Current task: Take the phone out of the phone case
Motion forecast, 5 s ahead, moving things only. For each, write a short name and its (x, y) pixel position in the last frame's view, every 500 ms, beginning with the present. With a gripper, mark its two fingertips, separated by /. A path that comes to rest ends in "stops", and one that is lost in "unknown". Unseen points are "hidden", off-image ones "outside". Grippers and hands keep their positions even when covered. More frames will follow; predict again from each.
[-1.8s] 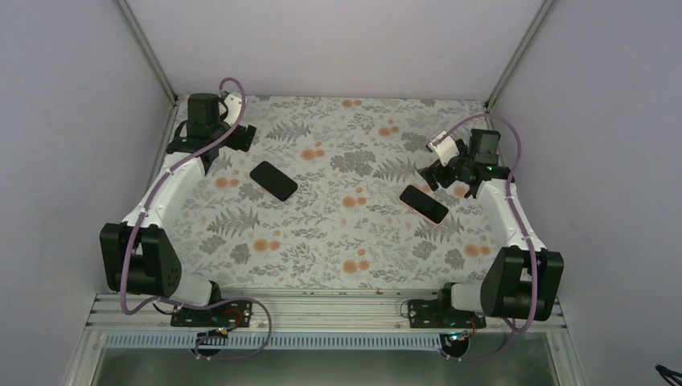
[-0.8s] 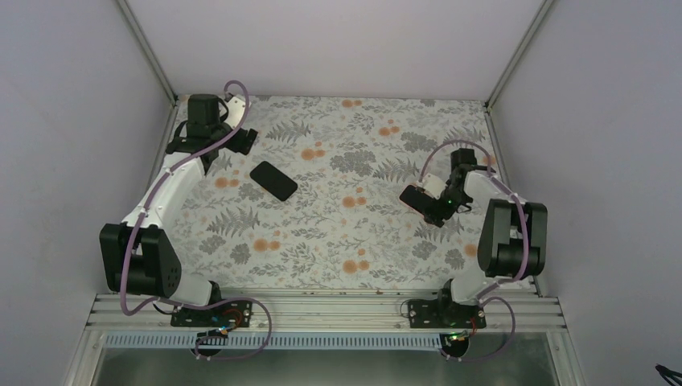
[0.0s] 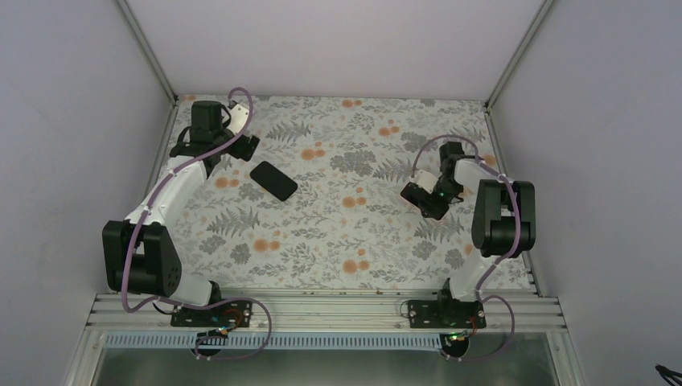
black phone in pink case: (424, 202) (394, 188) (371, 184) (368, 200) (374, 212) (370, 209) (369, 208) stops
robot's left gripper: (227, 121)/(256, 139) (244, 129)/(269, 149) (306, 149)/(317, 162) (323, 159)/(330, 168) (308, 157)/(317, 170) (309, 148)/(321, 163) (349, 163)/(349, 163) (344, 192)/(344, 192) (346, 219)/(346, 219) (362, 236)/(362, 236) (321, 194)/(321, 194)
robot's right gripper: (424, 215)/(436, 199) (394, 197)/(403, 177) (369, 197)/(377, 174) (367, 216)/(370, 192) (384, 223)/(378, 198) (379, 204)/(382, 175) (395, 230)/(395, 229) (386, 222)/(386, 221) (385, 201)/(385, 200) (383, 192)/(383, 191) (393, 196)/(395, 192)

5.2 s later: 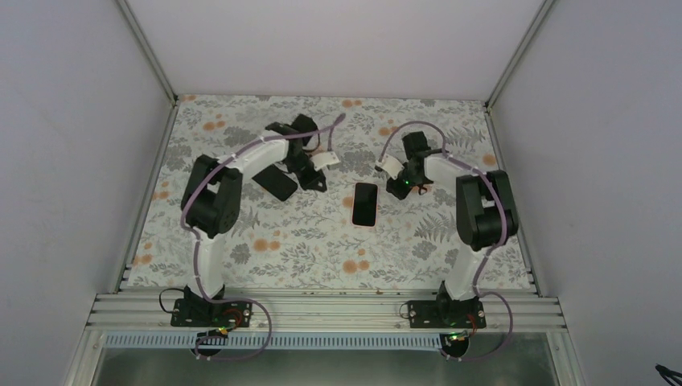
robot's left gripper: (325, 191)/(325, 191) (330, 212)/(331, 212) (356, 227)/(356, 227) (366, 228)/(366, 228) (315, 164)/(325, 194) (299, 161)/(316, 182) (300, 159)/(319, 179) (301, 161)/(320, 181) (302, 162)/(321, 181) (315, 172)/(329, 188) (324, 189)/(335, 201)
robot's right gripper: (388, 191)/(389, 190) (378, 194)/(379, 193) (371, 191)/(371, 191) (360, 194)/(361, 192) (382, 207)/(395, 185) (363, 219)/(373, 194) (359, 220)/(369, 195) (356, 222)/(366, 199) (358, 225)/(368, 199) (358, 223)/(368, 201) (360, 217)/(370, 195)

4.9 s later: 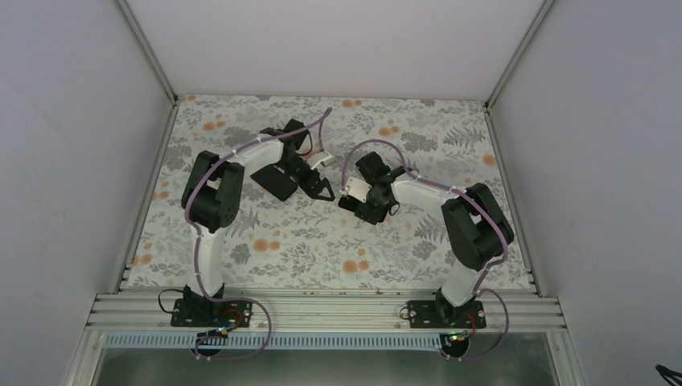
black phone in pink case: (363, 207) (355, 202) (347, 196) (345, 195) (344, 196) (344, 197) (347, 198) (348, 198) (346, 195) (349, 194) (358, 217)
robot's left gripper: (322, 187)/(333, 199) (330, 184)/(341, 195) (341, 193)/(345, 199) (343, 195)/(343, 196) (340, 190)/(340, 192) (338, 194)/(338, 196) (342, 193)/(342, 195) (345, 195)/(345, 198) (345, 194)/(345, 197) (346, 189)/(345, 192) (351, 211)/(350, 214)
robot's right gripper: (361, 218)/(371, 196) (352, 213)/(361, 190) (349, 207)/(358, 183) (351, 205)/(363, 174) (376, 204)/(386, 181) (377, 204)/(380, 184) (377, 207)/(378, 190) (376, 206)/(376, 192) (375, 207)/(377, 192) (378, 199)/(378, 188) (391, 180)/(395, 164)

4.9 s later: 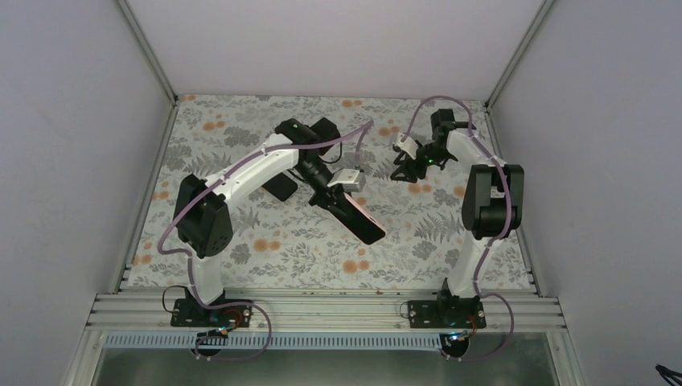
black phone in pink case: (358, 219) (354, 209) (352, 204) stops
robot's left gripper: (353, 214)/(351, 216) (348, 202)/(347, 204) (349, 201)/(348, 203) (348, 201)/(347, 203) (349, 201)/(348, 204) (350, 205)/(348, 208) (349, 201)/(348, 204) stops
robot's right gripper: (391, 178)/(395, 164) (383, 212)/(384, 190) (380, 216)/(381, 197) (378, 217)/(380, 198) (379, 217)/(380, 199) (382, 211)/(384, 193) (386, 222)/(387, 200) (383, 220)/(384, 199) (381, 216)/(383, 196) (379, 208)/(384, 189) (374, 211)/(380, 191)

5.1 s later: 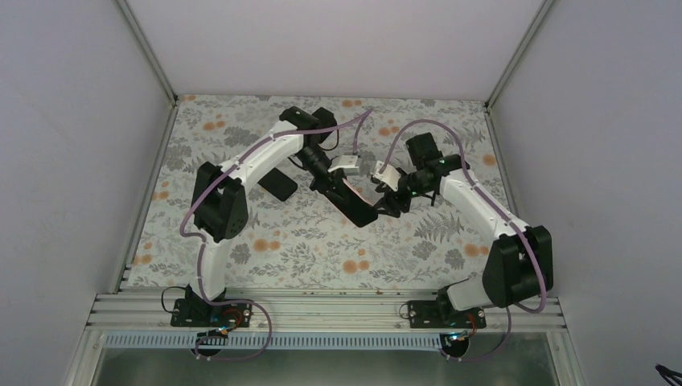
black phone in pink case: (351, 203) (348, 197) (344, 191) (338, 183) (364, 160) (384, 120) (382, 111) (371, 110) (371, 108) (367, 107) (364, 104)
robot's left gripper: (350, 200)/(349, 202) (346, 198)/(346, 200) (343, 185)/(342, 188) (339, 176)/(340, 182) (329, 105)/(345, 140) (370, 125)/(389, 155) (366, 121)/(387, 143) (363, 118)/(384, 137) (360, 117)/(381, 135) (359, 118)/(376, 133) (348, 114)/(368, 132)
robot's right gripper: (370, 211)/(376, 191) (361, 208)/(364, 189) (351, 190)/(351, 174) (346, 185)/(345, 184) (375, 171)/(375, 170) (392, 118)/(393, 118) (387, 122)/(389, 122) (377, 120)/(378, 120) (376, 118)/(377, 118) (372, 119)/(373, 119) (368, 119)/(369, 119)

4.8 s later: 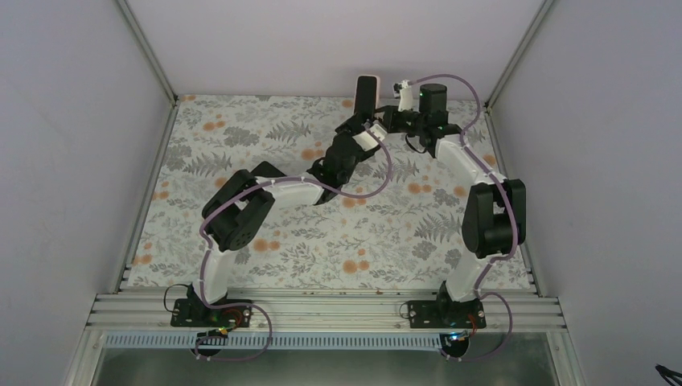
black phone in pink case: (365, 101) (362, 108) (365, 116) (375, 117) (376, 117) (376, 117) (376, 117) (375, 117) (375, 116) (376, 112) (379, 107)
robot's left gripper: (355, 112)/(373, 128) (345, 112)/(369, 135) (351, 122)/(373, 146) (366, 124)/(388, 150) (351, 114)/(375, 138) (358, 118)/(381, 143) (360, 124)/(382, 149) (362, 116)/(385, 140) (360, 115)/(383, 139) (358, 111)/(378, 130) (361, 110)/(375, 123)
robot's right gripper: (371, 116)/(372, 116) (366, 121)/(367, 121) (370, 128)/(371, 129) (380, 128)/(381, 128) (380, 128)/(381, 129) (380, 128)/(381, 129) (380, 128)/(381, 128) (379, 128)/(380, 128) (379, 127)/(380, 128) (379, 122)/(380, 122) (378, 121)/(380, 121)

